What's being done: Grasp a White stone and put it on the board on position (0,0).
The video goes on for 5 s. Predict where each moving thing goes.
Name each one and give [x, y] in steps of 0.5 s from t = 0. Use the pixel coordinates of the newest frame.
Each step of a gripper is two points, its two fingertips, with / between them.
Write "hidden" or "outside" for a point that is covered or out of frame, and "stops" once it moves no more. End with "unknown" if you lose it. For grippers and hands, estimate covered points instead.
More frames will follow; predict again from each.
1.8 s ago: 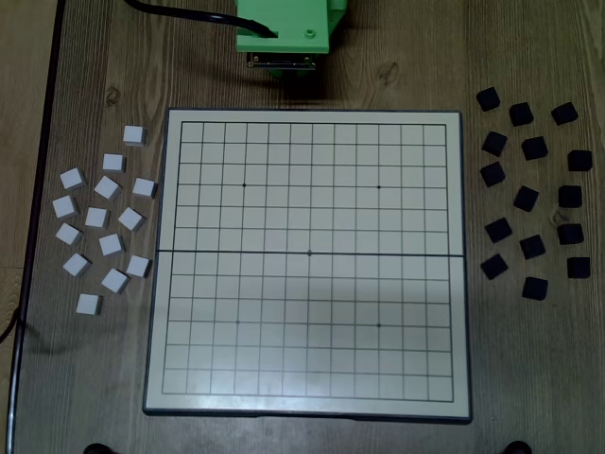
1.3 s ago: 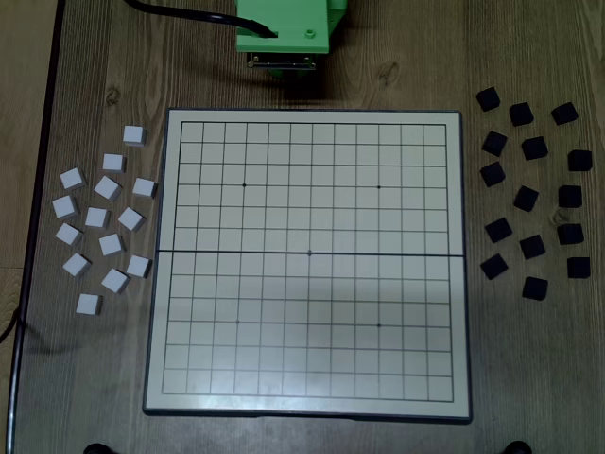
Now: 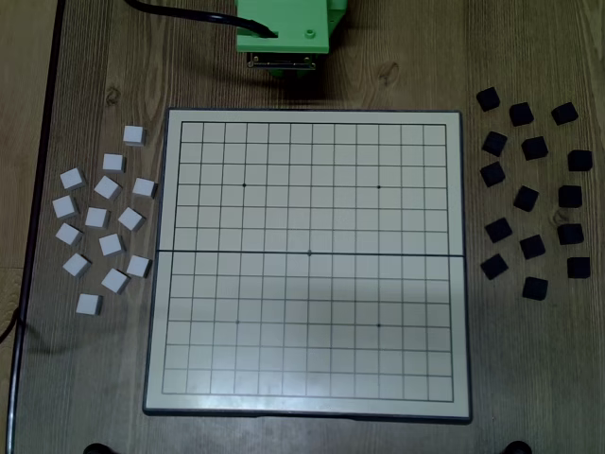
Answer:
gripper: [281, 36]/[283, 36] [281, 36]/[283, 36] [281, 36]/[283, 36] [281, 36]/[283, 36] [281, 36]/[283, 36] [281, 36]/[283, 36] [274, 33]/[276, 33] [266, 29]/[272, 31] [214, 8]/[216, 8] [116, 95]/[126, 96] [119, 116]/[132, 117]

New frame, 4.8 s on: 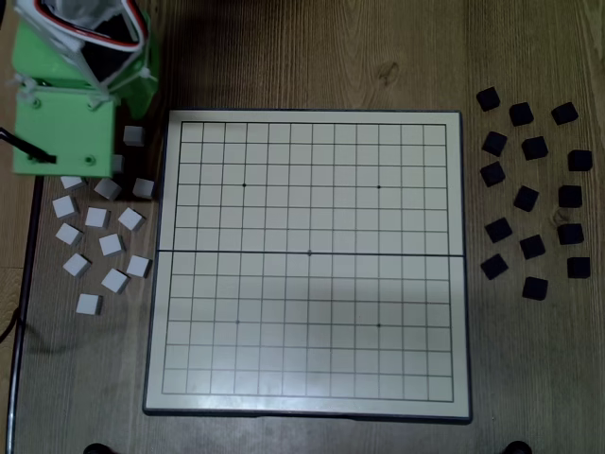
gripper: [118, 107]/[130, 108] [116, 121]/[129, 122] [122, 126]/[135, 127] [135, 131]/[148, 132] [133, 135]/[134, 135] [93, 130]/[93, 130] [240, 177]/[240, 177] [294, 216]/[294, 216] [295, 244]/[295, 244] [288, 244]/[288, 244] [286, 243]/[286, 243]

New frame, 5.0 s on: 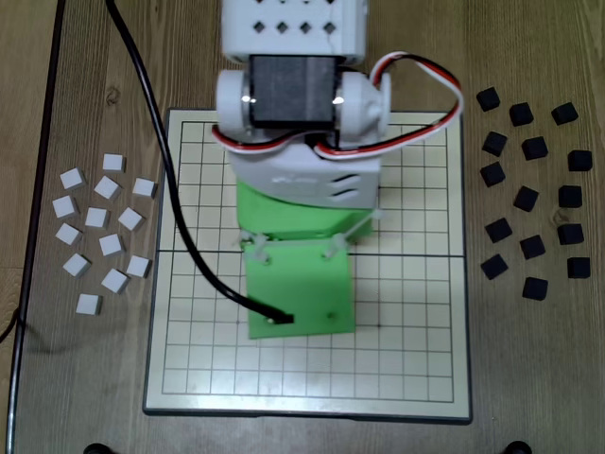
gripper: [286, 243]/[286, 243] [282, 236]/[282, 236] [282, 236]/[283, 236] [286, 214]/[300, 214] [265, 99]/[277, 99] [273, 54]/[274, 54] [282, 58]/[283, 59] [288, 42]/[289, 42] [292, 39]/[293, 39] stops

